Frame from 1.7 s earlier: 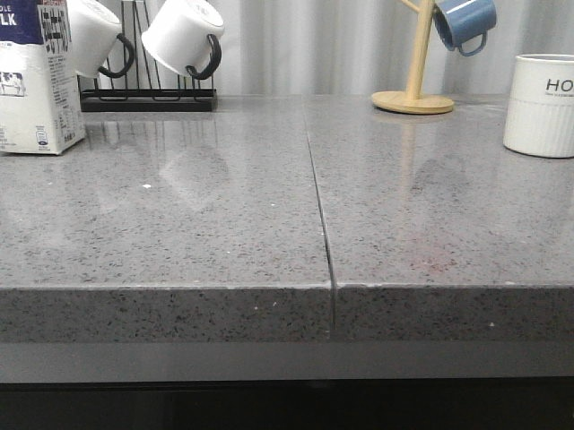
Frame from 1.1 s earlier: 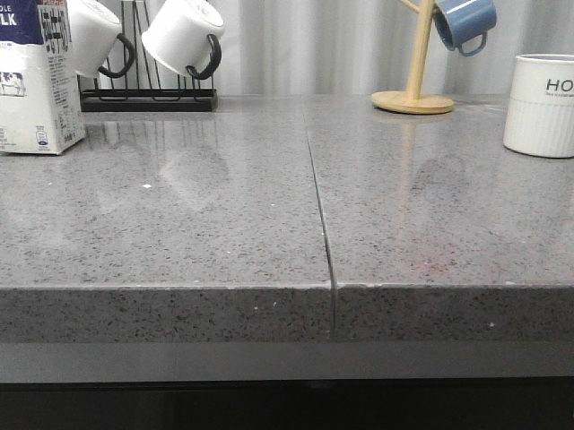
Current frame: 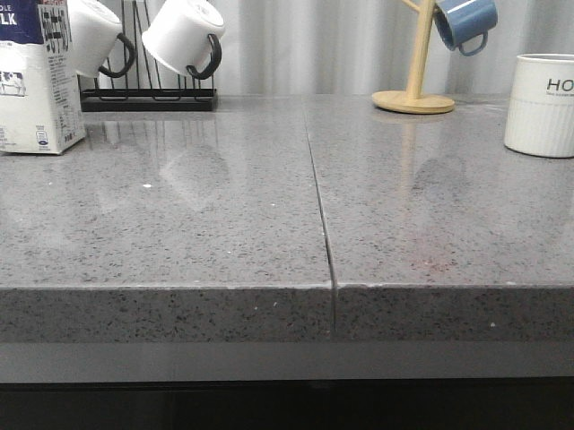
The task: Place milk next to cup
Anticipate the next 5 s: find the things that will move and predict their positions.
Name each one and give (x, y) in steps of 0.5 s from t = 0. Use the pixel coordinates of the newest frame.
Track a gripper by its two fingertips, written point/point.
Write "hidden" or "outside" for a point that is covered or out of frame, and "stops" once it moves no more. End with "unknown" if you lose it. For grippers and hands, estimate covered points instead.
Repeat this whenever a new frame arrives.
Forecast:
white ribbed HOME mug: (553, 105) (553, 105) (553, 105) (553, 104) (520, 93) (386, 64) (359, 92) (332, 120) stops
robot's right gripper: outside outside outside outside outside (401, 62)/(403, 62) (369, 111)/(371, 111) (362, 112)/(378, 111) (397, 125)/(414, 124) (529, 63)/(529, 63) outside

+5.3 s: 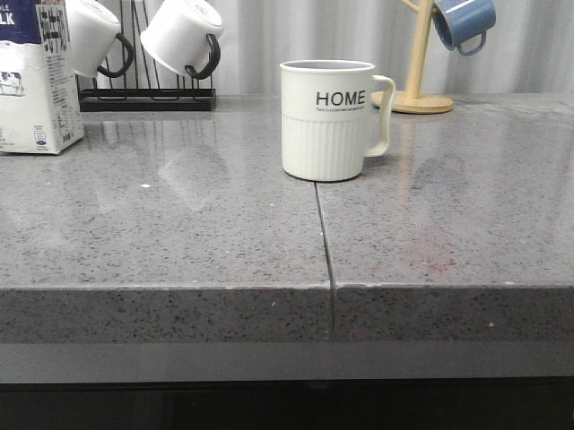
blue and white milk carton: (33, 69) (33, 69) (33, 69) (33, 69) (33, 69) (30, 67) (99, 34) (203, 63) (209, 69) (216, 74) (220, 78)
robot's left gripper: outside outside outside outside outside/(34, 29) outside/(36, 40) outside (177, 11)/(223, 0) (188, 31)/(235, 21) (167, 23)/(234, 6) outside

